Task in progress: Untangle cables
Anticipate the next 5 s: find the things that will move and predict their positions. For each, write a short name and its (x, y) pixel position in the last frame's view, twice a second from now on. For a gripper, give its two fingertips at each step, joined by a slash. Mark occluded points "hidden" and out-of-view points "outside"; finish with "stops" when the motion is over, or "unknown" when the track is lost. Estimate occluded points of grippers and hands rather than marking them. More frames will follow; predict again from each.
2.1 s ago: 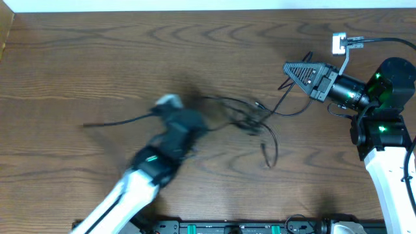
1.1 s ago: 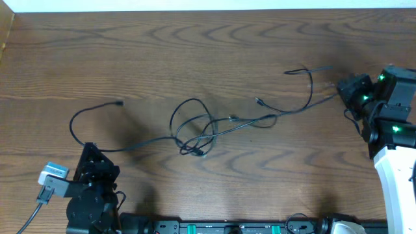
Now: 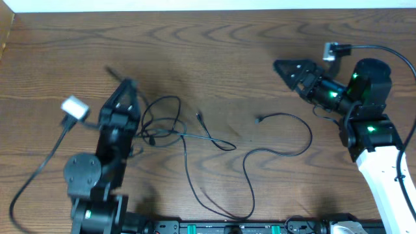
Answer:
long black USB cable: (205, 148) (213, 133) (211, 135) (210, 135) (211, 134) (216, 131) (226, 125) (225, 135) (224, 142) (226, 144) (228, 145)
short black USB cable: (185, 130) (202, 117) (198, 125) (197, 124) (197, 123) (210, 117) (239, 101) (242, 122) (244, 126) (246, 126) (248, 127)
robot's left gripper: (132, 78)/(132, 78) (164, 58)/(164, 58) (164, 58)/(164, 58) (156, 52)/(156, 52) (160, 50)/(160, 50) (171, 57)/(171, 56) (174, 104)/(180, 87) (185, 103)/(198, 90) (177, 100)/(191, 89) (134, 121)/(145, 102) (164, 103)/(174, 91)
robot's right gripper: (273, 64)/(284, 74) (238, 89)/(253, 74) (214, 102)/(225, 83) (195, 118)/(201, 100) (179, 130)/(186, 115) (186, 114)/(186, 114) (221, 89)/(221, 89) (224, 119)/(224, 119) (222, 117)/(222, 117) (239, 104)/(239, 104) (233, 115)/(233, 115)

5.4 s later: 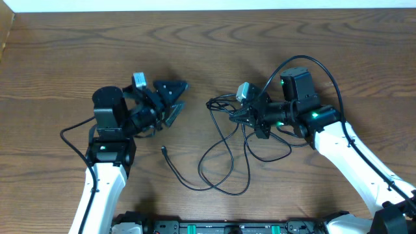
long black USB cable: (229, 146) (228, 150) (229, 148) (229, 146) (228, 147) (227, 148) (223, 145) (212, 144) (213, 145) (214, 139) (216, 142)
short black USB cable: (250, 127) (248, 129) (250, 128) (250, 127) (248, 127) (245, 128) (241, 125) (252, 108) (257, 107) (254, 106) (259, 109)
robot's left gripper: (184, 100)/(186, 82) (210, 101)/(211, 82) (212, 101)/(211, 82) (211, 116)/(212, 92) (207, 112)/(206, 89) (206, 106)/(205, 91) (199, 93)/(199, 92) (155, 94)/(155, 93) (158, 108)/(158, 107) (166, 72)/(167, 71) (195, 85)/(196, 86)
robot's right gripper: (231, 117)/(231, 117) (224, 123)/(224, 123) (229, 117)/(229, 117) (231, 114)/(231, 114) (227, 117)/(227, 117) (222, 121)/(222, 121) (224, 117)/(224, 117) (286, 83)/(286, 83) (322, 92)/(325, 94) (292, 76)/(319, 87) (273, 81)/(298, 82)

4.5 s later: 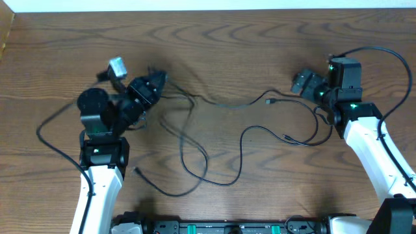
short black USB cable: (254, 106) (259, 109) (277, 117) (283, 116) (286, 101) (281, 98) (276, 98) (271, 93) (306, 87) (352, 81) (387, 74)
robot's left gripper: (166, 72)/(167, 71) (195, 85)/(196, 86) (238, 98)/(239, 99) (258, 77)/(261, 78) (242, 49)/(244, 49) (235, 57)/(236, 58) (226, 80)/(237, 80) (191, 110)/(203, 106) (179, 122)/(192, 118) (180, 118)/(193, 114) (180, 119)/(193, 114)
robot's right gripper: (292, 76)/(319, 87) (273, 81)/(298, 82) (287, 81)/(315, 87) (308, 82)/(336, 97) (286, 86)/(311, 98) (277, 87)/(298, 101) (268, 69)/(285, 82) (266, 67)/(266, 67) (341, 19)/(341, 19) outside outside

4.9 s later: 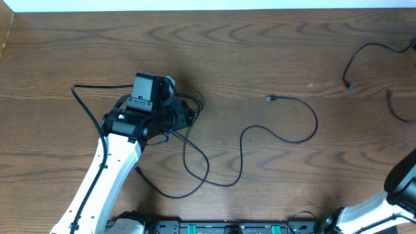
long black USB cable: (216, 143) (216, 143) (216, 143) (216, 143) (216, 143) (216, 143) (216, 143) (220, 141) (249, 99) (283, 61) (317, 74)
short black USB cable: (389, 77) (399, 24) (403, 20) (398, 20) stops
robot's left gripper: (180, 119)/(193, 114) (179, 119)/(193, 114) (178, 118)/(192, 113) (176, 121)/(192, 115) (173, 127)/(195, 119) (168, 137)/(197, 126) (168, 139)/(196, 131) (188, 141)/(190, 140) (218, 47)/(219, 47) (268, 30)/(269, 30) (341, 58)/(343, 58)

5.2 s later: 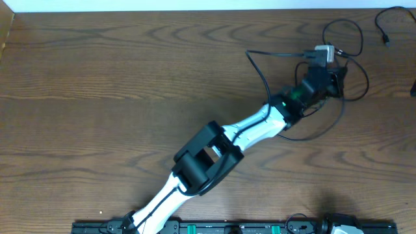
long black USB cable: (331, 79) (327, 86) (324, 92) (322, 95) (322, 95) (322, 95) (322, 96) (323, 92) (329, 70) (348, 57) (350, 64)
robot's left gripper: (345, 66)/(347, 66) (345, 50)/(346, 50) (320, 71)/(349, 67) (286, 83)/(315, 95) (233, 57)/(268, 65) (99, 78)/(144, 65) (75, 118)/(121, 101) (66, 129)/(113, 112) stops
robot's right gripper: outside outside outside (398, 34)/outside (361, 14)/(411, 14) (300, 32)/(331, 37) (287, 48)/(318, 53) (301, 79)/(308, 80) (370, 5)/(370, 5) outside (364, 28)/(365, 29)

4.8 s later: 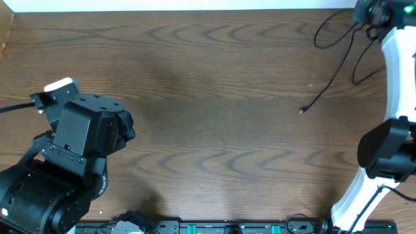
long black USB cable: (352, 55) (348, 78) (350, 84) (345, 89) (342, 93) stops
robot's left gripper: (66, 131)/(111, 110) (66, 131)/(111, 110) (69, 131)/(114, 111) (73, 132)/(118, 112) stops
robot's right gripper: (371, 9)/(371, 9) (352, 45)/(384, 53) (377, 12)/outside outside outside outside outside outside outside outside outside

